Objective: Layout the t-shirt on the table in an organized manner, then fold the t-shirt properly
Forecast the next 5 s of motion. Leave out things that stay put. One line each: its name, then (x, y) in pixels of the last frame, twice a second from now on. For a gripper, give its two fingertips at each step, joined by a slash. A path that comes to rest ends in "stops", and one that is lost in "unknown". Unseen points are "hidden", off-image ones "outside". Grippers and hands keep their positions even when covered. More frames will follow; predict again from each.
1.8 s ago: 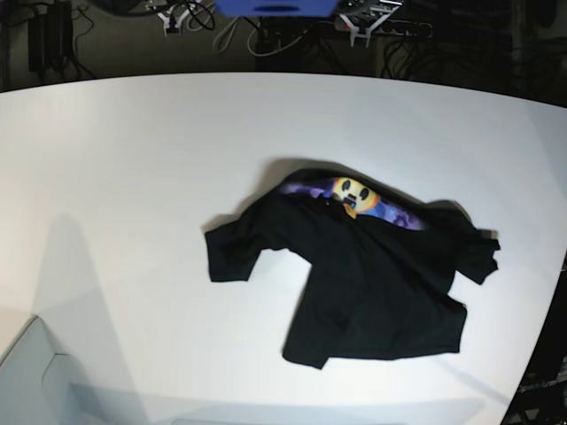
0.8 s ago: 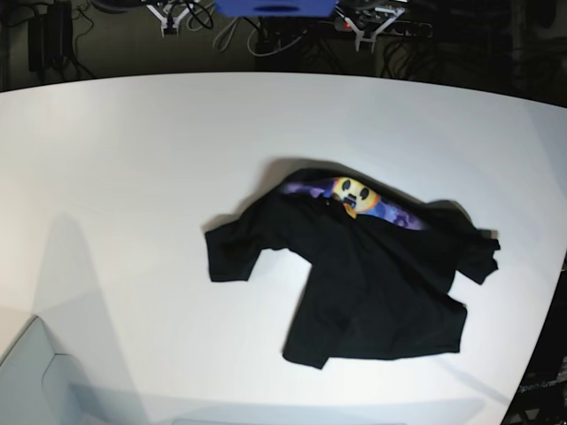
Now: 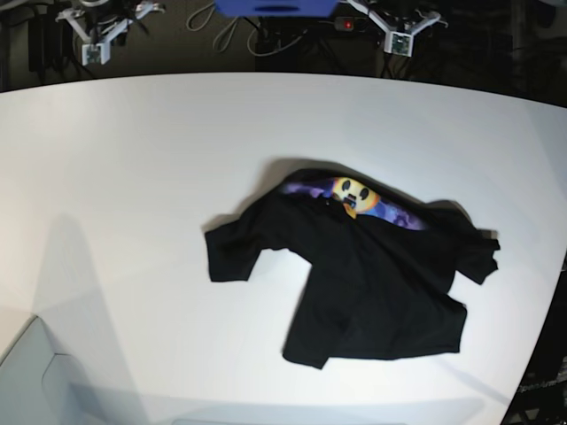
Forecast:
black printed t-shirt: (359, 264) (359, 264) (359, 264) (359, 264) (359, 264) (359, 264) (360, 264) (368, 259) (377, 251) (376, 246) (356, 247)
robot's left gripper: (375, 47)/(375, 47) (381, 118)/(381, 118) (435, 165)/(412, 168) (485, 191)/(465, 198) (484, 216)/(465, 224) (466, 220)/(447, 228) (459, 219)/(443, 227) (463, 204)/(462, 205) (463, 183)/(462, 184) (470, 172)/(469, 173) (468, 155)/(467, 156)
robot's right gripper: (125, 44)/(124, 44) (94, 128)/(93, 128) (124, 179)/(110, 179) (174, 203)/(156, 204) (168, 185)/(142, 186) (168, 176)/(142, 178) (168, 176)/(142, 178) (210, 195)/(185, 205) (269, 224)/(243, 239) (269, 233)/(252, 242) (191, 293)/(188, 294)

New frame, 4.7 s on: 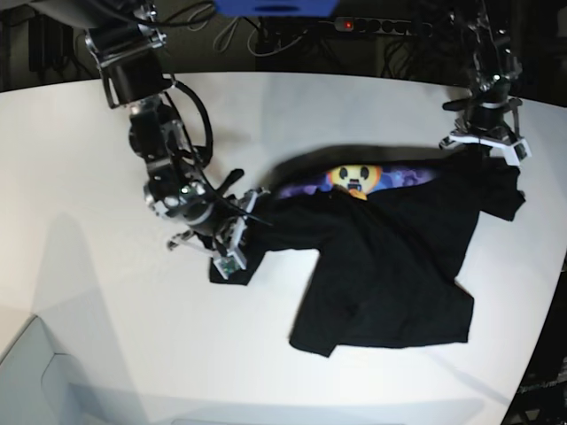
black printed t-shirt: (374, 243) (343, 250) (313, 256) (296, 259) (282, 260) (266, 255) (252, 250) (252, 248) stops
robot's left gripper: (476, 163)/(475, 164) (460, 155)/(459, 155) (391, 150)/(389, 151) (279, 156)/(277, 156) (254, 189)/(252, 188) (207, 202)/(205, 201) (217, 205)/(196, 197) (335, 245)/(297, 242) (459, 246)/(428, 260) (469, 241)/(436, 248) (448, 251)/(415, 254)
robot's right gripper: (242, 243)/(239, 244) (187, 317)/(183, 318) (152, 360)/(148, 361) (164, 369)/(160, 369) (114, 365)/(110, 365) (96, 323)/(73, 322) (111, 290)/(75, 291) (143, 242)/(105, 245) (217, 207)/(178, 217) (275, 176)/(237, 191) (282, 160)/(246, 175)

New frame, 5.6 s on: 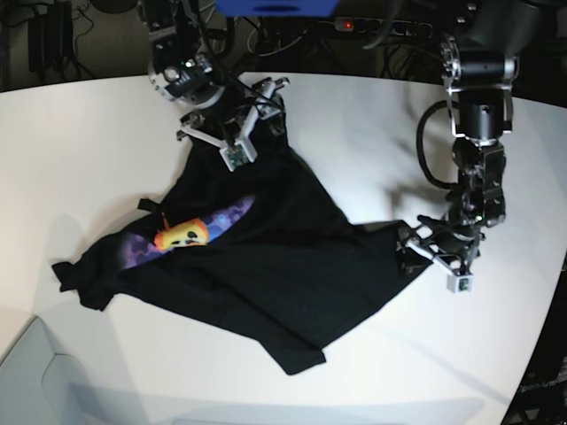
black printed t-shirt: (251, 245) (252, 245) (257, 246) (267, 249) (273, 264) (272, 300) (279, 355) (281, 350) (276, 347) (269, 344) (262, 342)
robot's left gripper: (433, 266)/(400, 269) (416, 263)/(415, 264) (434, 259)/(433, 259) (438, 251)/(437, 251) (465, 295)/(464, 295) (488, 350)/(487, 351) outside outside outside outside outside
robot's right gripper: (278, 135)/(244, 149) (287, 132)/(254, 148) (297, 126)/(265, 143) (266, 134)/(264, 135) (204, 205)/(202, 206) (143, 319)/(140, 319) outside outside outside outside outside

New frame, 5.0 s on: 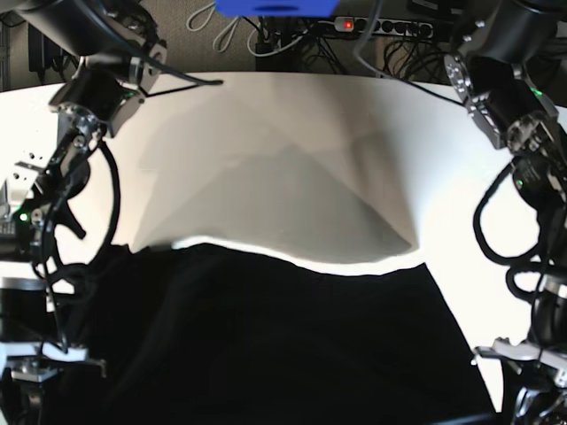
black printed t-shirt: (262, 342) (263, 334) (238, 316) (234, 296) (244, 294) (253, 294) (255, 289) stops
robot's left gripper: outside outside (472, 412)/(470, 412) (448, 392)/(447, 392) (440, 387)/(439, 387) (412, 371)/(411, 371) (418, 366)/(406, 372) (449, 371)/(423, 383) (452, 318)/(422, 325) (447, 281)/(418, 286) (447, 269)/(418, 275)
robot's right gripper: outside outside outside (27, 401)/(24, 401) (55, 414)/(53, 414) (112, 396)/(109, 396) (119, 403)/(116, 403) (126, 397)/(94, 398) (111, 331)/(79, 333) (113, 305)/(81, 309) (115, 290)/(83, 294)

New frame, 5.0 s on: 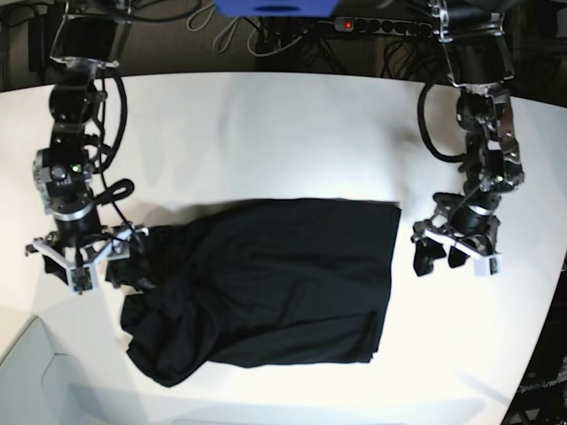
black printed t-shirt: (255, 286) (255, 286) (255, 286) (255, 286) (255, 286) (255, 286) (255, 286) (255, 286) (257, 283) (291, 279) (304, 273)
robot's left gripper: (447, 269)/(418, 275) (446, 263)/(417, 268) (446, 253)/(417, 258) (450, 248)/(422, 253) (447, 233)/(420, 239) (428, 238)/(399, 243) (402, 224)/(372, 227) (388, 223)/(367, 225) (382, 220)/(381, 220) (455, 252)/(453, 252) (470, 256)/(469, 257)
robot's right gripper: (115, 290)/(83, 294) (116, 279)/(83, 284) (119, 258)/(82, 262) (122, 245)/(84, 249) (124, 236)/(86, 241) (126, 233)/(88, 238) (126, 233)/(88, 238) (126, 233)/(88, 238) (127, 233)/(89, 238) (159, 231)/(121, 240) (241, 190)/(206, 204)

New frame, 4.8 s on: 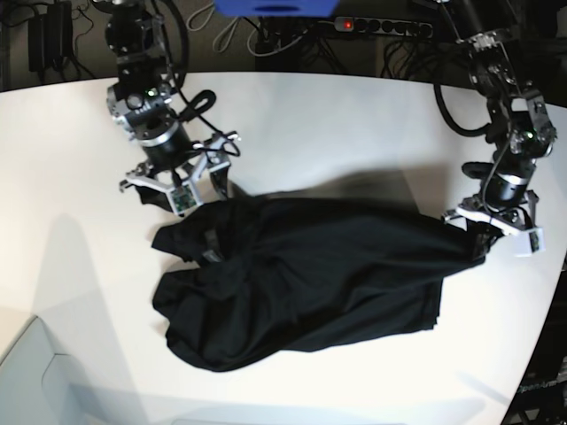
black printed t-shirt: (304, 274) (303, 272) (304, 272) (308, 258) (307, 250) (302, 249) (299, 247) (298, 248) (297, 249) (295, 252) (273, 289)
robot's left gripper: (471, 258)/(470, 258) (469, 251)/(468, 252) (469, 252)/(468, 252) (510, 253)/(509, 253) (513, 252)/(512, 252) (505, 259)/(504, 259) (506, 258)/(505, 259) (506, 258)/(505, 258) (506, 258)/(505, 258) (506, 263)/(505, 263) (474, 316)/(473, 317)
robot's right gripper: (221, 200)/(185, 215) (254, 206)/(219, 220) (238, 221)/(235, 222) (169, 296)/(166, 297) (156, 286)/(152, 287) (150, 238)/(115, 249) (199, 160)/(166, 175) (199, 152)/(167, 166) (198, 148)/(182, 155) (176, 189)/(173, 190) (97, 288)/(94, 289)

